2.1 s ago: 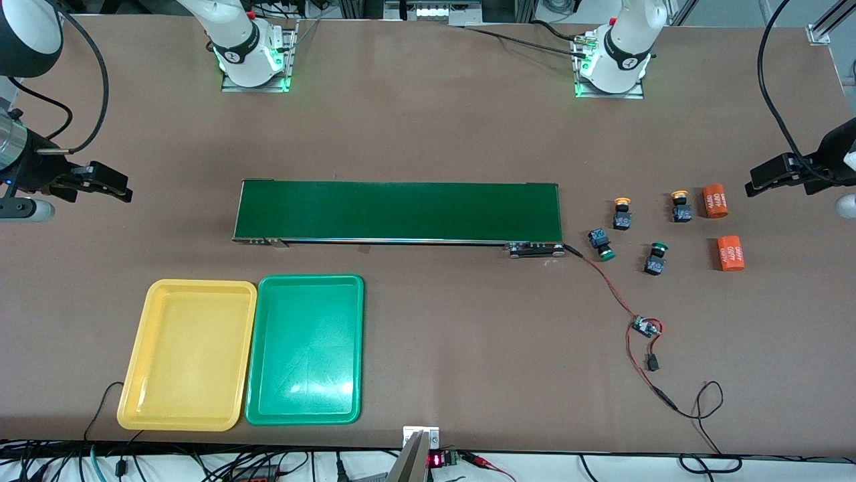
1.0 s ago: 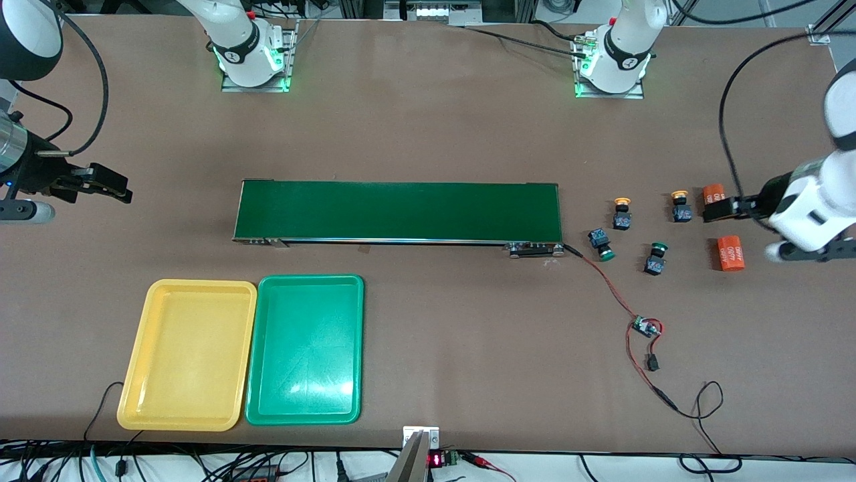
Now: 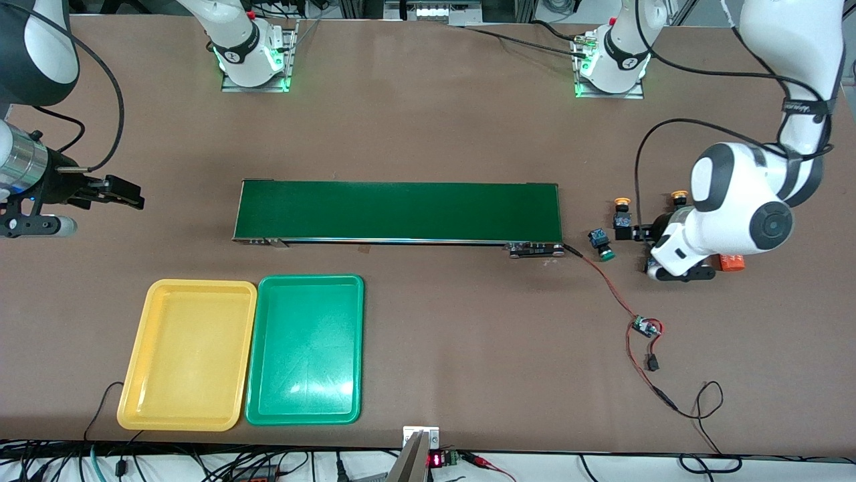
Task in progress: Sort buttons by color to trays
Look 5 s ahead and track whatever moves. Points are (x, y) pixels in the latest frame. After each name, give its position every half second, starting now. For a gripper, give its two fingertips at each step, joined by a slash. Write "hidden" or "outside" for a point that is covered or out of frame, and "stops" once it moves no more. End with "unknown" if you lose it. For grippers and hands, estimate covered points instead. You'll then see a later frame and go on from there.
green push button: (602, 244) (602, 244) (602, 244) (602, 244) (598, 240) (593, 236) (555, 214) (534, 212) (530, 213) (524, 213) (516, 213)
robot's left gripper: (617, 235)/(652, 234) (599, 249)/(632, 243) (586, 248)/(618, 241) (583, 242)/(611, 236) (589, 241)/(602, 238) (595, 246)/(610, 244) (540, 202)/(556, 202) (528, 205)/(547, 206) (541, 210)/(579, 210) (649, 245)/(685, 234) (648, 251)/(683, 251)
robot's right gripper: (92, 204)/(140, 204) (99, 201)/(146, 201) (101, 200)/(148, 200) (101, 200)/(148, 200) (101, 200)/(149, 200) (102, 200)/(150, 200) (103, 200)/(150, 200) (107, 201)/(154, 200) (105, 201)/(153, 200) (106, 198)/(154, 197) (109, 194)/(156, 194)

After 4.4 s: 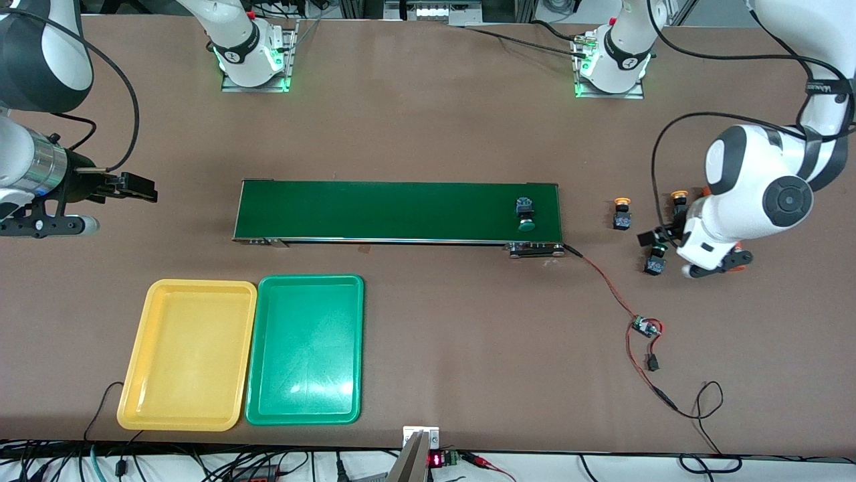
green push button: (526, 213) (518, 213) (510, 213) (502, 213) (495, 213) (487, 213) (478, 213) (470, 213) (461, 213) (453, 213) (445, 213)
green push button: (655, 258) (655, 258) (655, 258) (655, 258) (654, 257) (651, 245) (567, 213) (544, 208) (538, 208) (531, 208) (522, 208)
robot's left gripper: (640, 239)/(676, 229) (651, 252)/(686, 250) (641, 249)/(675, 258) (637, 249)/(668, 260) (647, 258)/(661, 263) (650, 240)/(666, 246) (556, 207)/(571, 210) (539, 203)/(554, 205) (530, 207)/(557, 211) (602, 227)/(637, 224) (616, 221)/(650, 221)
robot's right gripper: (106, 198)/(154, 197) (108, 195)/(155, 194) (122, 187)/(167, 186) (141, 172)/(183, 171) (163, 162)/(205, 160) (225, 161)/(267, 163) (254, 169)/(294, 170) (254, 169)/(294, 170) (254, 169)/(294, 170) (261, 168)/(299, 169) (294, 168)/(332, 166)

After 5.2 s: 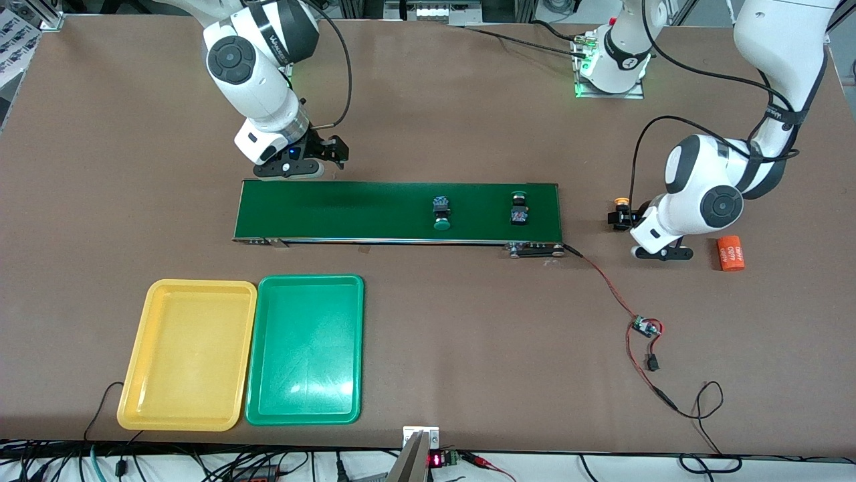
green push button: (441, 213) (433, 213) (425, 213) (417, 213) (410, 213) (402, 213) (395, 213) (388, 213) (380, 213) hidden hidden
green push button: (519, 208) (511, 208) (503, 208) (495, 208) (487, 208) (479, 208) (472, 208) (464, 208) (457, 208) (449, 208) (441, 208)
yellow push button: (622, 213) (622, 213) (622, 215) (614, 219) (582, 218) (544, 213) (538, 212) (533, 212) (526, 212) (518, 212) (511, 212)
robot's left gripper: (613, 220)/(647, 221) (608, 216)/(641, 216) (614, 216)/(629, 216) (620, 226)/(636, 225) (560, 217)/(577, 216) (541, 215)/(558, 214) (531, 218)/(554, 217) (602, 220)/(640, 213) (666, 217)/(702, 214) (675, 213)/(708, 214) (669, 207)/(700, 208)
robot's right gripper: (302, 169)/(340, 166) (316, 169)/(354, 170) (323, 173)/(361, 174) (330, 178)/(368, 179) (347, 186)/(384, 188) (349, 191)/(386, 192) (351, 205)/(388, 207) (359, 217)/(395, 220) (354, 211)/(389, 214) (353, 213)/(370, 215) (346, 220)/(362, 222)

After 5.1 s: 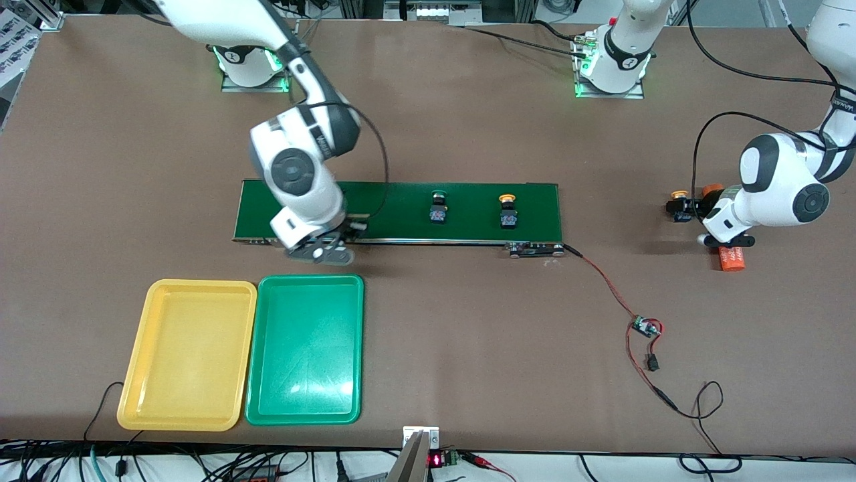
green push button: (439, 208) (430, 208) (423, 208) (416, 208) (408, 208) (401, 208) (392, 208) (386, 208) (378, 208) (370, 208) (363, 208)
yellow push button: (508, 212) (500, 212) (492, 212) (485, 212) (478, 212) (470, 211) (462, 210) (455, 210) (447, 210) (439, 210) (431, 210)
yellow push button: (681, 206) (683, 214) (656, 219) (579, 205) (540, 200) (534, 206) (533, 212) (529, 213) (521, 213) (513, 213) (505, 213)
robot's left gripper: (668, 207)/(698, 207) (679, 214)/(693, 214) (649, 223)/(665, 225) (566, 206)/(581, 210) (527, 201)/(542, 205) (525, 207)/(540, 210) (527, 212)/(543, 215) (560, 227)/(596, 229) (680, 228)/(714, 223) (718, 202)/(750, 200) (703, 197)/(734, 195)
robot's right gripper: (335, 235)/(352, 237) (298, 286)/(315, 285) (298, 325)/(314, 323) (299, 326)/(322, 324) (286, 323)/(324, 319) (260, 263)/(300, 261) (280, 216)/(318, 218) (312, 203)/(349, 206) (326, 198)/(363, 197) (333, 197)/(370, 195) (336, 200)/(371, 198)

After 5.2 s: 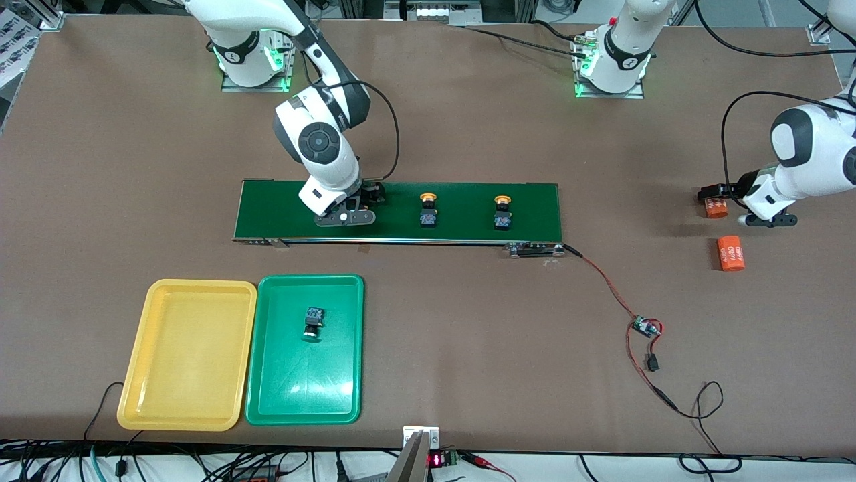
green push button: (360, 208) (353, 208) (331, 240) (308, 274) (286, 307) (286, 317) stops
yellow push button: (428, 210) (420, 210) (412, 210) (405, 209) (397, 209) (388, 209) (381, 209) (373, 209) (365, 209) (356, 209) (349, 209)
yellow push button: (502, 213) (495, 213) (487, 213) (479, 213) (471, 213) (462, 212) (455, 212) (448, 212) (440, 212) (431, 212) (423, 212)
orange cylinder: (716, 201) (717, 201) (661, 201) (604, 201) (547, 201) (527, 201) (522, 204) (517, 205) (510, 201) (504, 197) (496, 202)
robot's left gripper: (701, 197)/(731, 197) (703, 197)/(721, 197) (695, 201)/(716, 206) (593, 185)/(609, 198) (554, 193)/(560, 211) (525, 188)/(525, 206) (533, 196)/(532, 214) (557, 207)/(563, 241) (682, 224)/(711, 254) (720, 242)/(761, 255) (720, 246)/(757, 247)
robot's right gripper: (339, 204)/(372, 202) (344, 212)/(359, 212) (309, 250)/(326, 248) (273, 302)/(289, 300) (276, 315)/(294, 313) (273, 316)/(309, 311) (256, 283)/(295, 281) (270, 225)/(308, 225) (305, 199)/(342, 202) (315, 200)/(351, 202) (318, 206)/(354, 206)

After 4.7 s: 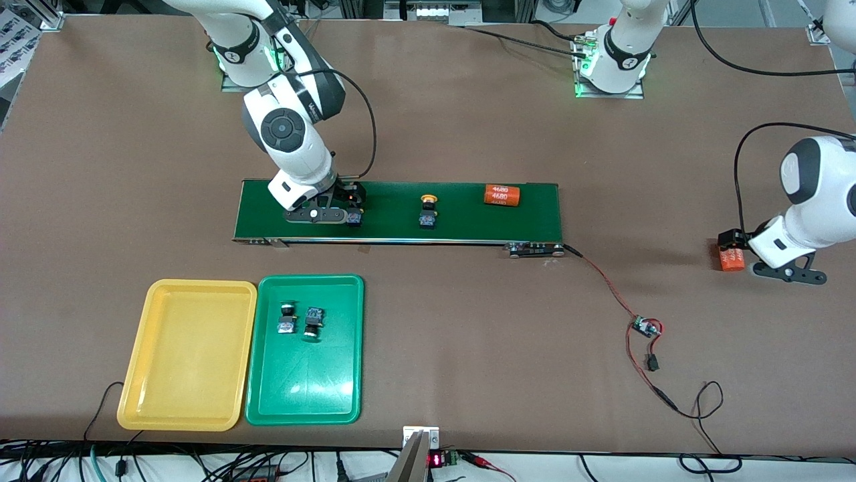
yellow push button: (353, 209) (345, 209) (338, 209) hidden hidden hidden hidden (178, 325) stops
yellow push button: (428, 212) (420, 212) (412, 212) (403, 212) (396, 212) (387, 210) (379, 210) (370, 210) (362, 210) (353, 210) (345, 210)
orange cylinder: (502, 195) (492, 207) (483, 218) (476, 210) (468, 202) (460, 206) (451, 209) (443, 205) (434, 206) (426, 206) (418, 206)
orange cylinder: (730, 253) (730, 253) (730, 253) (725, 254) (716, 250) (607, 225) (547, 217) (518, 206) (516, 202) (511, 203) (505, 204)
robot's left gripper: (723, 247)/(764, 254) (709, 246)/(744, 247) (706, 248)/(740, 248) (710, 250)/(727, 250) (706, 243)/(726, 249) (599, 213)/(615, 227) (553, 208)/(557, 227) (524, 199)/(523, 217) (527, 196)/(526, 214) (557, 207)/(563, 243) (623, 236)/(652, 269)
robot's right gripper: (318, 203)/(354, 204) (318, 208)/(353, 208) (324, 212)/(345, 212) (307, 231)/(323, 230) (232, 276)/(249, 273) (185, 306)/(203, 303) (160, 326)/(180, 322) (158, 332)/(196, 323) (184, 282)/(223, 278) (226, 221)/(265, 220) (272, 206)/(308, 207)

